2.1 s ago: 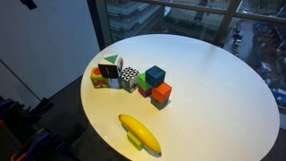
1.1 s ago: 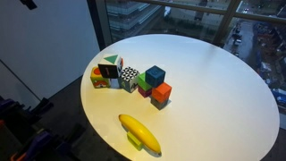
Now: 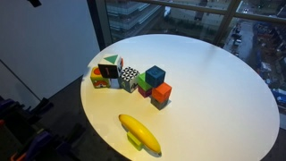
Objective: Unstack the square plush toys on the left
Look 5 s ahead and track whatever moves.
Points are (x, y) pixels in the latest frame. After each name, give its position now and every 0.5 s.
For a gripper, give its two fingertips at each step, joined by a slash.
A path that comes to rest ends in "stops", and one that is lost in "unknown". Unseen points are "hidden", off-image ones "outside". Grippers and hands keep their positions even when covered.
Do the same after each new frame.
gripper: (38, 7)/(32, 1) (49, 8)/(39, 1) (66, 12)/(50, 6) (82, 19)/(63, 14) (97, 25)/(77, 21) (107, 33)/(87, 30) (110, 34)/(90, 31) (109, 35)/(89, 32) (109, 44)/(88, 41) (116, 51)/(95, 48) (117, 52)/(96, 50)

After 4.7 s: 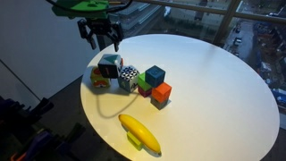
plush cube with green triangle: (110, 66) (110, 66) (110, 66) (110, 66) (109, 67) (110, 67) (112, 67) (108, 73) (105, 83) (104, 89) (106, 93)
gripper: (116, 51)/(96, 49) (117, 53)/(97, 51) (118, 56)/(98, 55) (118, 60)/(98, 58) (118, 63)/(98, 61) (113, 65)/(104, 64) (112, 64)/(108, 63) (109, 67)/(105, 67) (105, 80)/(101, 79) (103, 86)/(99, 85) (108, 90)/(105, 89)

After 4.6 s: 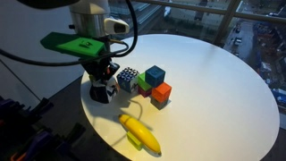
plush cube with green triangle: (104, 90) (107, 94) (109, 98) (111, 102) stops
gripper: (104, 87)/(100, 86) (108, 91)/(105, 90) (110, 96)/(106, 95) (117, 97)/(102, 92) (120, 95)/(100, 89) (116, 84)/(98, 77) (107, 67)/(91, 60) (102, 54)/(87, 48) (96, 40)/(82, 34) (89, 25)/(74, 19) (80, 11)/(64, 6)

